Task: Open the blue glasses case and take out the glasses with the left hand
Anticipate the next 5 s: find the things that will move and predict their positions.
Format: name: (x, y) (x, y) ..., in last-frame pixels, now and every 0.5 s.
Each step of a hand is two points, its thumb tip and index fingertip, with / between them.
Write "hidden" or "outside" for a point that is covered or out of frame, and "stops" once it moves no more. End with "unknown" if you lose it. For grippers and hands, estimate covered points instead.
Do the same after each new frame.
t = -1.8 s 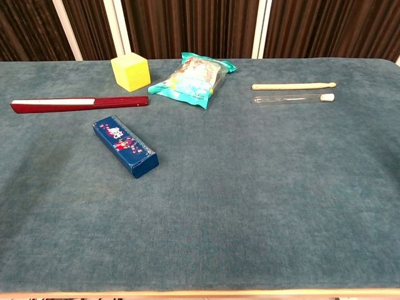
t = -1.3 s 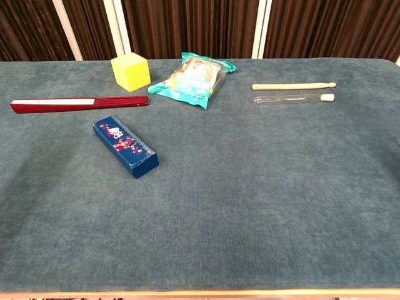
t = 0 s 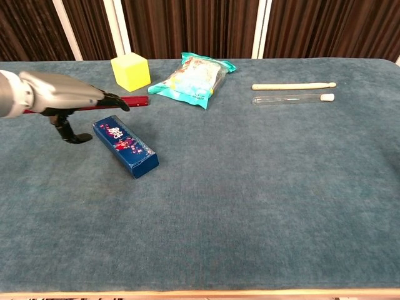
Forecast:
blue glasses case: (126, 146) (124, 146) (118, 146) stops
left robot hand: (91, 137)/(128, 110) (98, 150)/(134, 126) (77, 152)/(109, 124) (70, 147)/(90, 118) (82, 144)/(96, 122) (87, 148)/(98, 129) (89, 150)/(100, 131) (90, 149)/(100, 132) (91, 148)/(100, 132) (93, 146)/(101, 130) (96, 141)/(105, 127)

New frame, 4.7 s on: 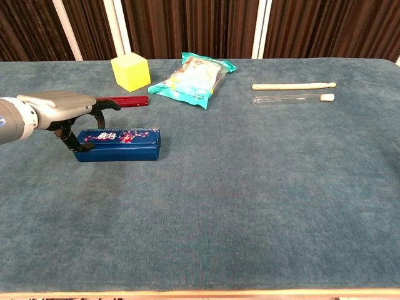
blue glasses case: (117, 145) (118, 144) (119, 140) (121, 137) (121, 138) (121, 139) (116, 148) (111, 167) (111, 182) (111, 182) (108, 185)
wire-rimmed glasses: hidden hidden hidden hidden hidden hidden hidden (123, 166) (133, 170) (133, 170) (128, 171)
left robot hand: (94, 145)/(102, 129) (97, 138)/(107, 125) (106, 127)/(114, 114) (108, 118)/(117, 92) (63, 133)/(94, 93) (66, 159)/(97, 127) (63, 181)/(93, 156) (78, 197)/(109, 177) (114, 187)/(148, 161) (125, 161)/(160, 129) (106, 169)/(136, 145)

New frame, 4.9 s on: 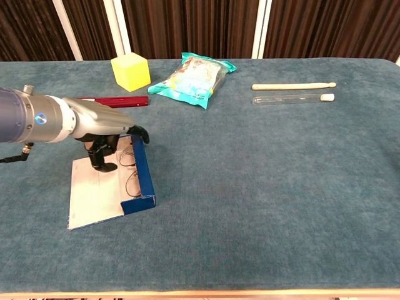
blue glasses case: (111, 182) (96, 197) (90, 203) (91, 203) (91, 203) (91, 203) (91, 204) (90, 206) (88, 201) (87, 188) (93, 163)
wire-rimmed glasses: (133, 170) (107, 177) (95, 180) (94, 180) (94, 180) (94, 180) (94, 181) (93, 182) (92, 177) (92, 166) (96, 144)
left robot hand: (116, 167)/(147, 142) (63, 176)/(92, 156) (50, 167)/(73, 149) (71, 164)/(87, 148) (84, 169)/(95, 157) (88, 172)/(97, 161) (90, 174)/(99, 163) (92, 174)/(99, 164) (92, 169)/(98, 160) (92, 157)/(98, 149) (96, 136)/(101, 128)

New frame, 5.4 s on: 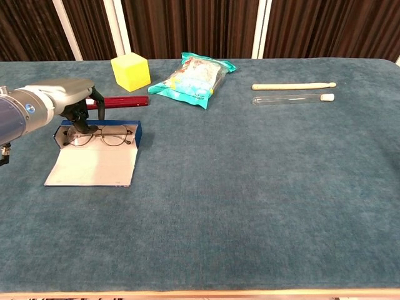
blue glasses case: (96, 153) (98, 154) (100, 142) (102, 136) (102, 140) (102, 144) stops
wire-rimmed glasses: (97, 136) (101, 137) (102, 123) (98, 145) (95, 161) (93, 168) stops
left robot hand: (97, 128)/(101, 121) (101, 130)/(104, 123) (102, 115)/(105, 108) (102, 109)/(106, 100) (98, 118)/(105, 93) (93, 128)/(100, 95) (82, 137)/(87, 122) (72, 160)/(75, 149) (85, 165)/(87, 157) (91, 165)/(92, 159) (91, 166)/(91, 161)

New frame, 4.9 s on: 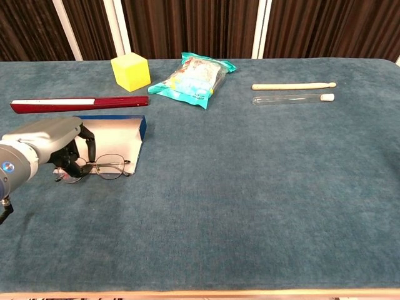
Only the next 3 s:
wire-rimmed glasses: (92, 168) (89, 169) (89, 169) (108, 162) (139, 152) (184, 160) (189, 173)
left robot hand: (91, 166)/(92, 161) (88, 165)/(89, 162) (90, 165)/(90, 162) (108, 159)/(108, 156) (138, 150)/(139, 145) (182, 158)/(183, 153) (183, 160)/(187, 132)

